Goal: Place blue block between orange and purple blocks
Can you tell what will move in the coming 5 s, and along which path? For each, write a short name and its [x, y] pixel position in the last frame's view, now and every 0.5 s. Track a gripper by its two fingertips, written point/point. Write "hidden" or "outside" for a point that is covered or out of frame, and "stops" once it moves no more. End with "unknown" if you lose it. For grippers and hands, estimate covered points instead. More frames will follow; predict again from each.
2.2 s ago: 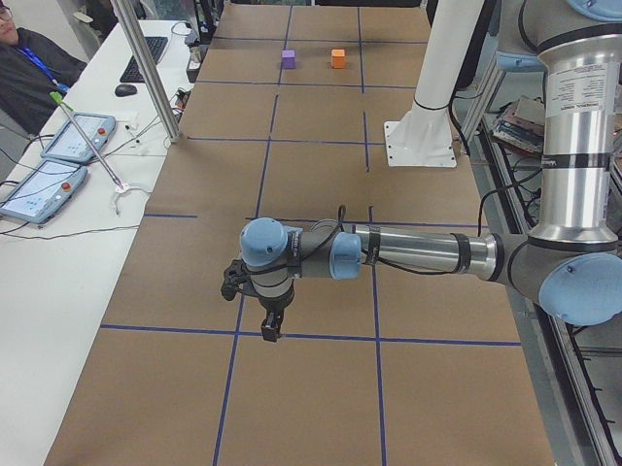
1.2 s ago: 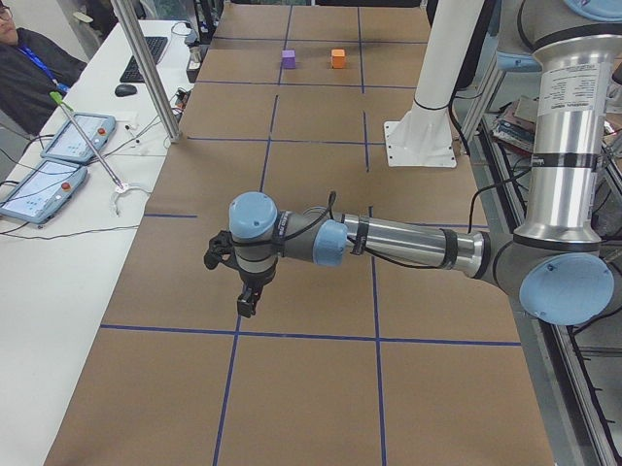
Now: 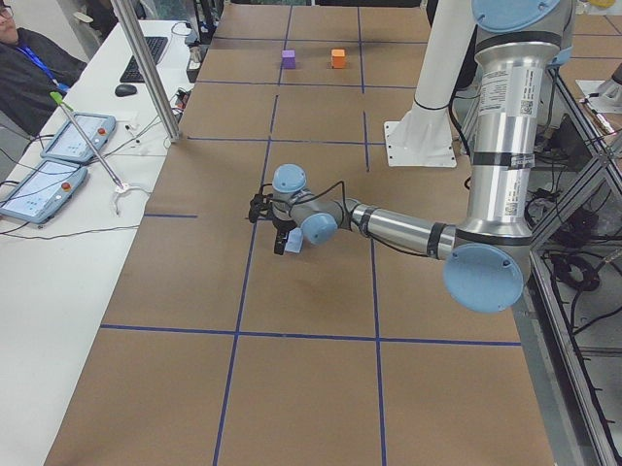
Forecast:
light blue block: [292, 240] [292, 240] [292, 240] [297, 206] [303, 163] [307, 133] [308, 135] hidden hidden hidden [308, 135]
robot's left gripper: [280, 253]/[286, 230] [290, 249]/[297, 228] [288, 250]/[294, 234] [279, 212]/[283, 202] [300, 158]/[302, 149] [308, 141]/[308, 133] [305, 141]/[305, 127] [295, 146]/[296, 130] [275, 195]/[283, 177] [265, 278]/[277, 251] [290, 326]/[298, 291]
robot's right gripper: [320, 8]/[315, 1] [320, 8]/[316, 1] [320, 8]/[316, 1] [320, 8]/[316, 1] [320, 8]/[316, 1] [320, 8]/[316, 1] [320, 8]/[316, 1] [317, 7]/outside [307, 11]/[303, 4] [297, 35]/[295, 27] [303, 71]/[301, 61]

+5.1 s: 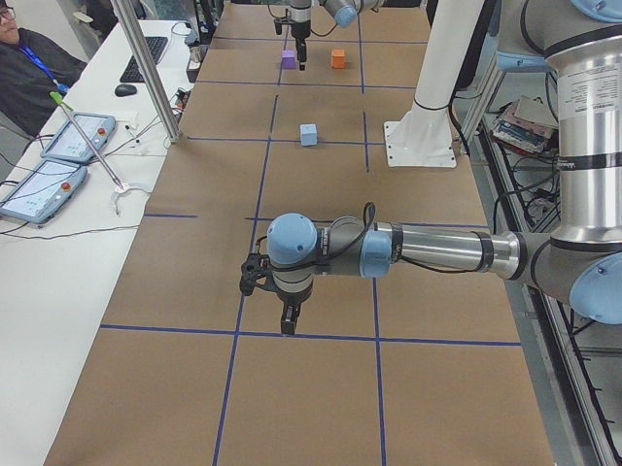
light blue block: [308, 135] [308, 135] [308, 135] [308, 135] [308, 124] [308, 97] [307, 69] [310, 60] stops
robot's right gripper: [306, 79]/[304, 70] [307, 114]/[306, 102] [307, 138]/[306, 125] [308, 144]/[307, 131] [301, 137]/[301, 129] [291, 103]/[292, 96] [303, 72]/[303, 66] [312, 64]/[312, 58] [310, 60]/[311, 51] [306, 37]/[304, 28] [313, 8]/outside

